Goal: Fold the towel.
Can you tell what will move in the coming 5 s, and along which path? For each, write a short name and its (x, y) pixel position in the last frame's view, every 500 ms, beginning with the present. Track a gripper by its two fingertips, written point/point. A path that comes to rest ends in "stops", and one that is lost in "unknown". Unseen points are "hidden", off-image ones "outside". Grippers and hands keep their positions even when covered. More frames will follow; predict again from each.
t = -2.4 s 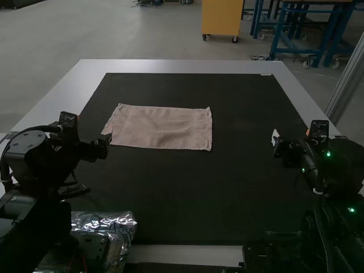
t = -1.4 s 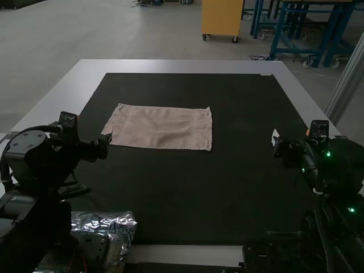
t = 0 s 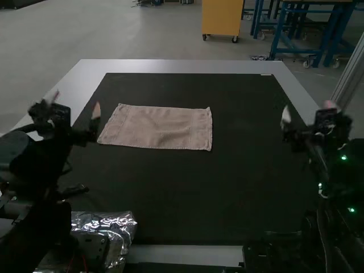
robot's left gripper: (58, 97)/(96, 106) (29, 71)/(74, 77) (43, 77)/(80, 82) (71, 117)/(100, 120) (83, 119)/(110, 119) (82, 116)/(107, 115) (87, 118)/(110, 117) (91, 114)/(113, 113) (94, 116)/(115, 114) (100, 116)/(116, 115) (114, 115)/(114, 115)
robot's right gripper: (287, 109)/(327, 101) (319, 81)/(363, 75) (278, 75)/(310, 73) (255, 117)/(279, 117) (243, 118)/(266, 117) (221, 119)/(241, 115) (207, 118)/(225, 114) (203, 119)/(221, 115) (201, 118)/(218, 115) (202, 118)/(216, 115) (209, 118)/(209, 118)

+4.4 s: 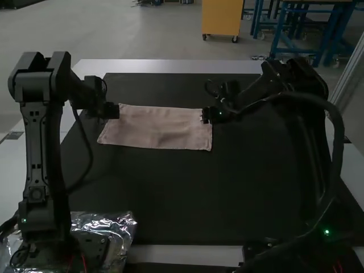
pink towel: (159, 127) (159, 127) (156, 127) (154, 129) (153, 133) (152, 136) (151, 138) (150, 139) (149, 139) (170, 136) (178, 135)
robot's left gripper: (96, 116)/(117, 114) (114, 115)/(114, 115) (108, 115)/(108, 115) (104, 110)/(104, 110) (99, 110)/(99, 110) (90, 124)/(90, 124) (77, 140)/(100, 139) (70, 128)/(94, 126) (69, 127)/(93, 125) (68, 124)/(93, 122) (75, 121)/(99, 120)
robot's right gripper: (201, 118)/(217, 114) (209, 118)/(209, 118) (207, 117)/(207, 117) (207, 107)/(207, 107) (209, 112)/(209, 112) (209, 127)/(209, 127) (202, 136)/(219, 133) (196, 132)/(213, 129) (198, 139)/(210, 136) (220, 136)/(220, 136) (217, 123)/(217, 123)

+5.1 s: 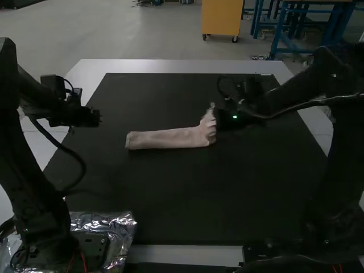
pink towel: (176, 135) (166, 136) (158, 137) (155, 137) stops
robot's left gripper: (77, 121)/(101, 120) (89, 116)/(112, 116) (88, 116)/(112, 116) (87, 117)/(110, 117) (83, 111)/(108, 110) (77, 106)/(103, 105) (76, 101)/(102, 101) (74, 70)/(103, 71) (65, 26)/(100, 28) outside/(59, 1) outside/(23, 23)
robot's right gripper: (206, 122)/(206, 122) (172, 129)/(172, 129) (151, 129)/(151, 129) (134, 132)/(138, 130) (140, 114)/(140, 114) (149, 132)/(149, 132) (148, 137)/(148, 137) (154, 93)/(166, 90) (207, 11)/(232, 11) outside (360, 5)/outside

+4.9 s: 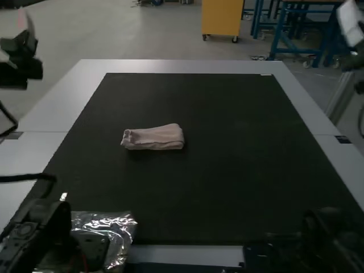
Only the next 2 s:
robot's left gripper: outside/(21, 16) (5, 49)/(54, 49) (60, 105)/(95, 107) (69, 123)/(101, 125) (69, 123)/(101, 125)
robot's right gripper: (346, 5)/outside (337, 45)/outside (286, 118)/(322, 115) (281, 130)/(314, 129) (281, 130)/(314, 129)

